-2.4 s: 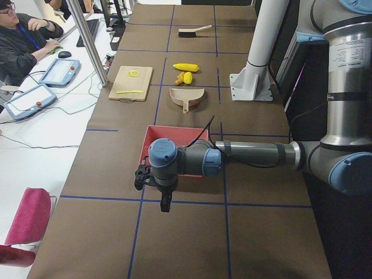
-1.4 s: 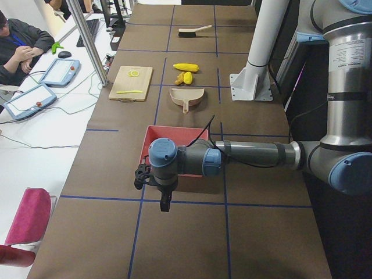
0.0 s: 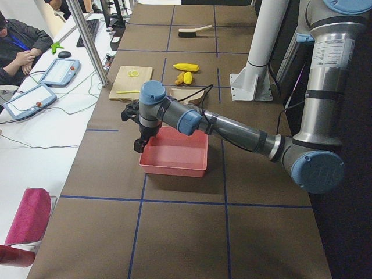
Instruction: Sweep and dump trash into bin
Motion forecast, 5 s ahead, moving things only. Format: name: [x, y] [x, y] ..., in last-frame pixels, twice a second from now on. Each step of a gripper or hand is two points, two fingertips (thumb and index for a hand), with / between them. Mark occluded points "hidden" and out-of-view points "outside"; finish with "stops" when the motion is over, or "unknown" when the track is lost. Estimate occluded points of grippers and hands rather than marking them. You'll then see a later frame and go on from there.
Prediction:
human hand on the left: [30, 51]/[35, 55] [26, 51]/[31, 55] [22, 50]/[27, 55] stops
human hand on the right: [26, 64]/[24, 74] [22, 63]/[21, 73] [18, 63]/[17, 73] [15, 63]/[15, 73] stops
robot's left gripper: [141, 151]/[153, 136] [139, 124]/[153, 112] [148, 109]/[161, 100] [154, 108]/[168, 99] [156, 103]/[170, 95] [158, 101]/[172, 94] [160, 102]/[174, 94] [160, 102]/[174, 95] [160, 102]/[174, 94] [160, 98]/[175, 93] [168, 98]/[183, 96]
robot's right gripper: [188, 2]/outside [186, 2]/outside [186, 5]/[186, 1] [192, 12]/[193, 9] [198, 23]/[199, 19] [201, 30]/[202, 25] [201, 34]/[202, 29] [201, 35]/[202, 32] [202, 34]/[202, 32] [200, 31]/[200, 30] [196, 30]/[196, 29]

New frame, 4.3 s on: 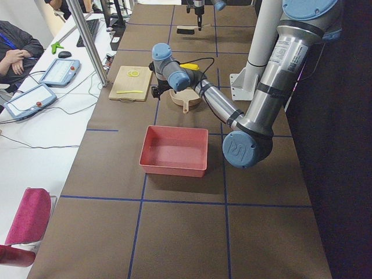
beige brush with black bristles: [189, 29] [187, 29] [184, 28] [181, 28] [181, 29] [181, 29] [181, 30] [182, 32] [184, 36] [185, 39] [187, 45]
robot's left gripper: [160, 99]/[174, 93] [165, 98]/[180, 95] [171, 99]/[186, 98] [175, 104]/[189, 103] [177, 105]/[192, 104] [179, 108]/[192, 106] [179, 110]/[191, 109] [179, 113]/[185, 112] [179, 111]/[184, 111] [180, 110]/[185, 110] [182, 109]/[187, 109]
robot's right gripper: [201, 32]/[201, 31] [198, 30]/[198, 29] [194, 30]/[194, 29] [193, 31]/[193, 30] [193, 32]/[193, 31] [193, 32]/[193, 31] [193, 33]/[194, 32] [193, 33]/[194, 32] [194, 36]/[194, 35] [197, 40]/[197, 39] [200, 48]/[201, 46]

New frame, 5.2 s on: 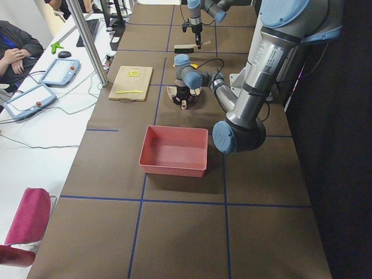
beige brush with black bristles: [188, 48] [190, 54] [193, 60] [194, 64] [195, 65] [193, 69] [191, 73] [189, 76] [186, 68] [184, 56] [181, 43]
beige dustpan: [184, 95] [184, 95] [185, 94] [185, 94] [184, 93] [184, 92] [185, 92] [186, 92] [188, 90] [191, 87] [189, 81]
yellow toy corn cob: [186, 67] [186, 68] [186, 68] [186, 70] [186, 74] [186, 78] [186, 82] [187, 86] [188, 84] [190, 81] [190, 75]
tan toy ginger root: hidden hidden hidden [179, 80] [177, 83] [177, 85] [178, 87] [178, 89] [180, 88] [183, 86] [180, 80]
human hand on the left: [19, 49]/[24, 54] [16, 50]/[21, 56] [14, 52]/[17, 58] [12, 52]/[15, 58] stops
robot's left gripper: [182, 109]/[187, 109] [183, 109]/[188, 109] [184, 109]/[189, 109] [182, 108]/[187, 108] [181, 107]/[186, 107] [182, 107]/[187, 107] [183, 107]/[188, 108] [183, 107]/[188, 108] [188, 105]/[193, 105] [191, 102]/[196, 102] [191, 98]/[196, 97]
robot's right gripper: [201, 50]/[201, 48] [204, 56]/[204, 54] [206, 62]/[206, 60] [207, 65]/[207, 63] [208, 68]/[208, 65] [210, 72]/[210, 69] [209, 81]/[208, 79] [206, 81]/[206, 79] [204, 71]/[203, 69] [201, 59]/[201, 58] [196, 46]/[196, 45]

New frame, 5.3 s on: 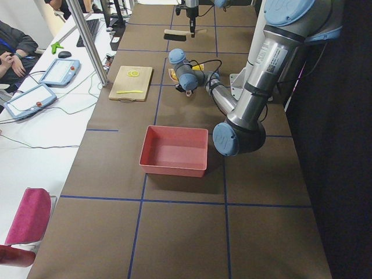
beige brush with black bristles: [179, 35] [179, 28] [179, 23] [180, 19] [181, 17] [183, 18] [186, 19] [187, 21] [188, 22] stops
beige dustpan: [186, 77] [179, 76] [169, 87] [160, 100] [153, 115] [152, 133] [152, 147] [153, 153] [155, 152] [156, 150] [154, 147]
yellow toy corn cob: [189, 70] [182, 68] [171, 80] [160, 93] [153, 107] [154, 124] [155, 137] [157, 144] [174, 146] [191, 148] [190, 147]
yellow toy potato: hidden hidden hidden hidden [164, 116] [164, 132] [165, 144] [168, 151] [178, 156] [189, 160] [193, 161]
tan toy ginger root: [177, 76] [169, 77] [160, 90] [150, 104] [143, 118] [142, 134] [143, 145] [148, 149] hidden hidden [165, 156]
robot's left gripper: [188, 94]/[193, 93] [182, 95]/[187, 94] [182, 105]/[188, 103] [177, 121]/[183, 118] [175, 139]/[181, 135] [173, 157]/[179, 153] [171, 169]/[177, 166] [169, 173]/[177, 172] [169, 173]/[177, 173] [167, 162]/[176, 163] [165, 157]/[174, 158]
robot's right gripper: [194, 39]/[194, 37] [194, 31]/[194, 29] [193, 25]/[193, 23] [192, 21]/[192, 19] [194, 20]/[194, 18] [196, 20]/[196, 18] [198, 21]/[198, 19] [200, 23]/[200, 21] [200, 25]/[200, 23] stops

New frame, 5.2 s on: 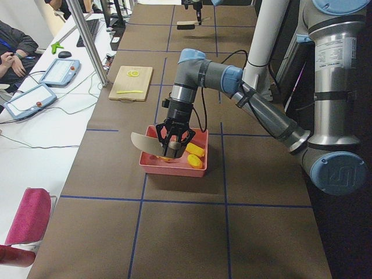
beige brush with black bristles: [189, 24] [189, 26] [189, 28] [189, 29] [189, 30] stops
beige dustpan: [154, 146] [153, 144] [152, 142] [152, 141] [152, 140] [152, 140] [152, 138] [151, 132] [156, 121] [163, 109] [169, 96]
robot's left gripper: [164, 156]/[173, 157] [163, 155]/[171, 156] [162, 153]/[170, 154] [161, 152]/[169, 153] [160, 151]/[169, 153] [160, 152]/[168, 153] [160, 151]/[168, 153] [159, 147]/[167, 149] [161, 133]/[169, 134] [163, 117]/[170, 117] [169, 111]/[176, 111]
robot's right gripper: [201, 27]/[201, 25] [199, 29]/[199, 28] [200, 30]/[200, 29] [199, 31]/[199, 30] [200, 31]/[200, 30] [200, 32]/[200, 31] [200, 33]/[200, 30] [199, 32]/[199, 28] [192, 25]/[192, 21] [186, 16]/[187, 13] [182, 13]/[183, 9]

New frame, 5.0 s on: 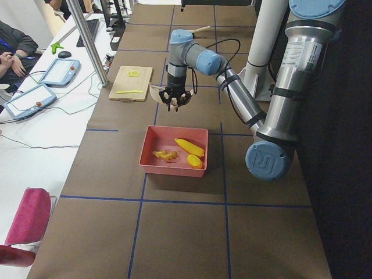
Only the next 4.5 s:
beige dustpan: [170, 95] [175, 94] [179, 92] [181, 92] [180, 94] [181, 95] stops
robot's left gripper: [169, 110]/[176, 111] [173, 105]/[178, 106] [176, 105]/[181, 106] [176, 106]/[181, 107] [175, 110]/[180, 110] [178, 109]/[183, 108] [179, 108]/[185, 108] [175, 108]/[189, 108] [171, 99]/[186, 98] [160, 102]/[175, 98]
robot's right gripper: [182, 13]/[183, 9] [184, 9]/[184, 5] [188, 6]/[187, 2] stops

